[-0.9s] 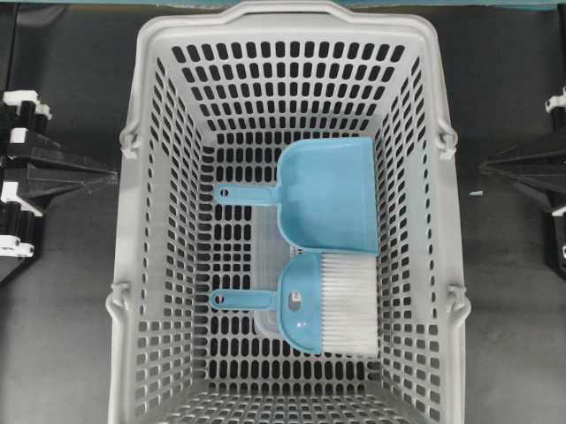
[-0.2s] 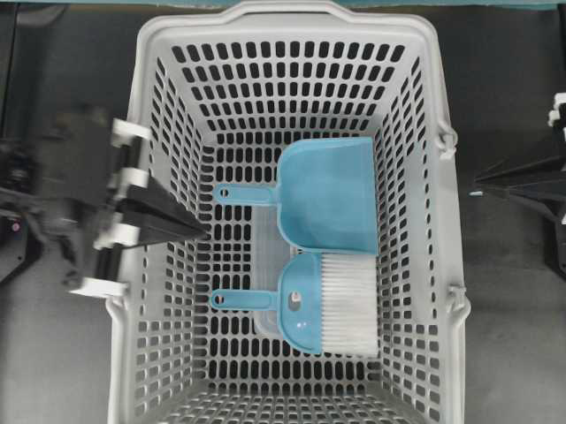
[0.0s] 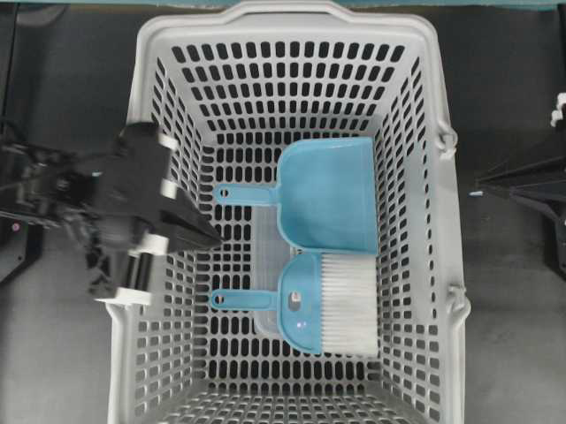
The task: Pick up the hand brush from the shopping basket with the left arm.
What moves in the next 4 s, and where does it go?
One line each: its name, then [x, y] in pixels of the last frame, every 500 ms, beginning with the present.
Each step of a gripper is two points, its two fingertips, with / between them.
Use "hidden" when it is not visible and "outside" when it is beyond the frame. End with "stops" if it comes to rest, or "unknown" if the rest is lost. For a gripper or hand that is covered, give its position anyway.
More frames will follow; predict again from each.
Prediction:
robot's left gripper: [224, 241]/[223, 248] [252, 243]/[243, 307] [257, 279]/[252, 346] [256, 278]/[254, 342] [250, 275]/[249, 337] [240, 273]/[239, 332] [242, 277]/[241, 329] [244, 303]/[242, 322] [246, 298]/[244, 319]
robot's right gripper: [493, 198]/[491, 184] [507, 245]/[492, 170] [520, 243]/[504, 168] [520, 245]/[504, 171] [519, 246]/[503, 172] [516, 247]/[501, 174] stops

